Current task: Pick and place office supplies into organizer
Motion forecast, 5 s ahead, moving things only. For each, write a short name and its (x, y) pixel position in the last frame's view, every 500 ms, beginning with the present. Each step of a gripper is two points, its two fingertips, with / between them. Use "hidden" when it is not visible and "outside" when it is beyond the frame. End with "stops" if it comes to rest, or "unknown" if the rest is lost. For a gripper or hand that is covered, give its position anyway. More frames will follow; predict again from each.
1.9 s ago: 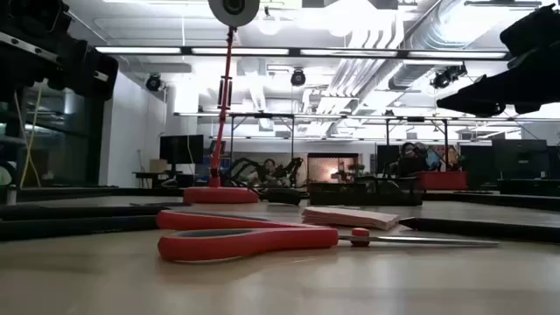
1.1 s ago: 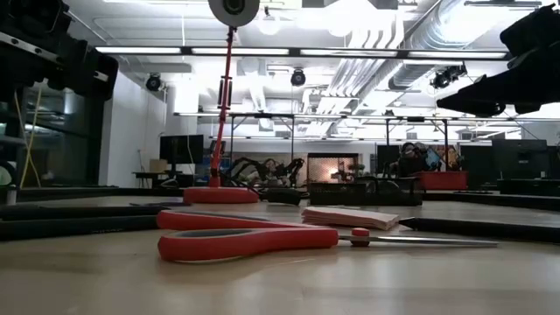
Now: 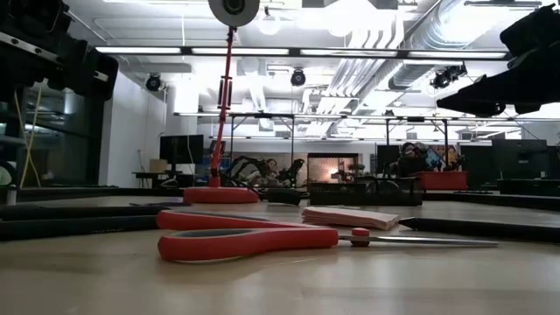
robot's left gripper: (81, 44)/(1, 8) (81, 44)/(1, 8) (81, 44)/(1, 8) (81, 44)/(1, 8) (81, 44)/(1, 8) (81, 44)/(1, 8) (81, 44)/(1, 7) (81, 44)/(1, 8) (85, 34)/outside (87, 25)/outside (87, 13)/outside
robot's right gripper: (458, 96)/(438, 105) (458, 96)/(438, 105) (458, 96)/(438, 105) (458, 96)/(438, 105) (458, 96)/(438, 105) (458, 96)/(438, 105) (458, 96)/(438, 105) (458, 96)/(438, 105) (458, 84)/(439, 104) (448, 80)/(439, 117) (428, 91)/(429, 127)

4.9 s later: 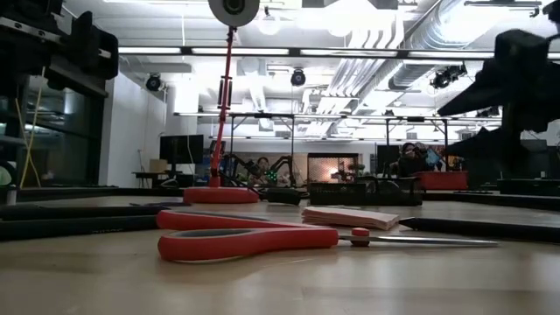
black pen: (482, 228) (482, 228) (482, 228) (482, 228) (482, 228) (482, 228) (482, 228) (482, 228) (482, 228) (479, 225) (463, 205)
robot's left gripper: (87, 15)/outside (87, 14)/outside (100, 19)/outside (116, 23)/(60, 3) (116, 29)/(61, 9) (116, 33)/(61, 13) (116, 35)/(60, 14) (116, 34)/(60, 14) (116, 32)/(60, 11) (116, 33)/(59, 8) (126, 43)/(78, 15)
robot's right gripper: (437, 111)/(439, 148) (405, 102)/(417, 138) (421, 125)/(441, 162) (467, 45)/(463, 92) (463, 155)/(469, 175) (533, 223)/(530, 225) (525, 256)/(521, 245) (513, 246)/(510, 237) (511, 242)/(510, 241) (505, 228)/(505, 227) (477, 208)/(477, 207)

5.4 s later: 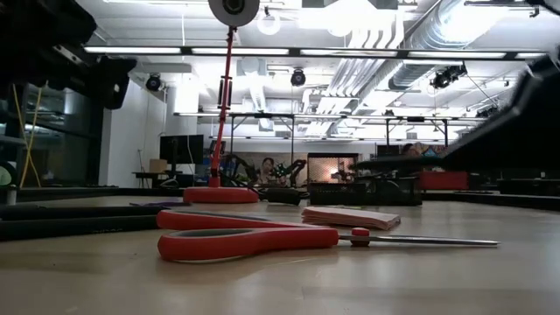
black pen: (431, 162) (394, 121) (335, 95) (293, 89) (256, 89) (226, 80) (208, 72) (206, 75) (208, 78) (209, 93) (201, 159)
robot's left gripper: (136, 66)/(99, 34) (143, 89)/(110, 56) (161, 93)/(131, 51) (208, 95)/(180, 49) (221, 95)/(187, 42) (212, 114)/(178, 66) (206, 121)/(176, 79) (197, 113)/(184, 96) (190, 105)/(186, 101) (194, 106)/(191, 103) (217, 113)/(217, 112)
robot's right gripper: (439, 157)/(440, 154) (400, 113)/(401, 110) (344, 87)/(344, 83) (293, 90)/(293, 88) (256, 92)/(256, 90) (234, 79)/(234, 76) (211, 62)/(211, 59) (215, 72)/(216, 69) (217, 73)/(217, 69) (231, 69)/(231, 62) outside

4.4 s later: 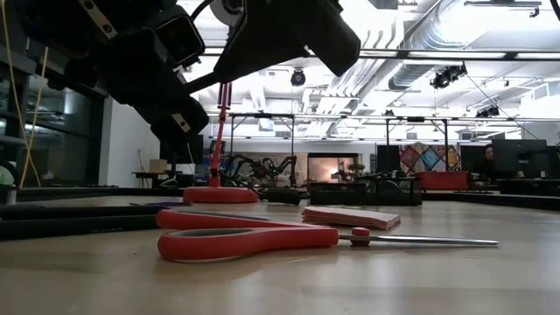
black pen: (210, 80) (203, 146) (196, 212) (194, 225) stops
robot's left gripper: (192, 106)/(189, 102) (212, 117)/(211, 116) (185, 157)/(179, 152) (163, 187)/(160, 186) (166, 185)/(163, 184) (185, 163)/(182, 161) (190, 158)/(188, 156) (193, 154)/(191, 152) stops
robot's right gripper: (224, 75)/(224, 72) outside (356, 12)/(361, 10) (382, 85)/(386, 75) (370, 115)/(372, 106) (314, 169)/(305, 164) (316, 171)/(309, 171) (286, 200)/(276, 192) (280, 226)/(272, 216) (271, 250)/(263, 242) (268, 248)/(266, 246)

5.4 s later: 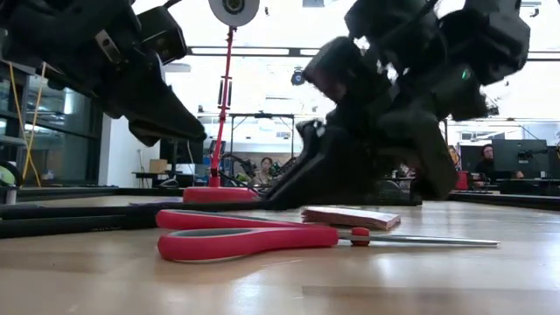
black pen: (203, 207) (229, 160) (242, 155) (224, 130) (224, 135) (227, 126) (228, 126) (233, 129) (245, 101) (261, 38) (260, 25)
robot's left gripper: (204, 137)/(202, 132) (202, 137)/(198, 129) (196, 144)/(185, 110) (191, 147)/(182, 118) (188, 145)/(178, 118) (186, 142)/(179, 124) (186, 142)/(184, 136) (193, 147)/(192, 144) (229, 117)/(228, 114) (254, 41)/(254, 39) (255, 43)/(254, 41)
robot's right gripper: (274, 205)/(272, 203) (297, 155)/(296, 155) (309, 150)/(307, 149) (291, 126)/(290, 126) (283, 129)/(282, 128) (278, 122)/(277, 121) (278, 122)/(277, 121) (305, 110)/(301, 107) (340, 11)/(337, 19) (378, 25)/(373, 37) outside/(335, 26)

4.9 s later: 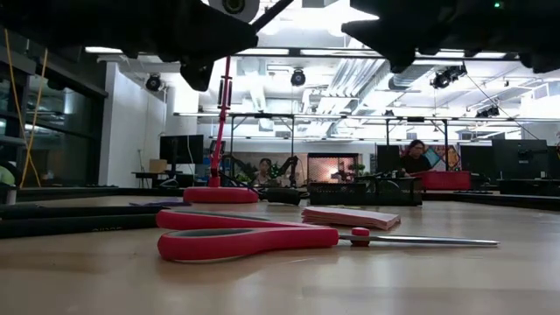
black pen: (260, 24) (261, 29) (262, 35) (261, 36) (266, 42) (276, 55) (314, 70) (333, 104) (337, 128) (338, 149) (339, 161)
robot's left gripper: (256, 38)/(255, 36) (255, 46)/(254, 44) (255, 52)/(255, 49) (255, 53)/(255, 51) (255, 57)/(255, 52) (244, 102)/(245, 94) (231, 129)/(233, 120) stops
robot's right gripper: (348, 2)/(340, 26) outside/(312, 11) outside outside outside (303, 15)/(303, 17) (324, 46)/(324, 46) (337, 87)/(338, 87) (343, 115)/(344, 115) (336, 122)/(336, 122) (334, 143)/(335, 143)

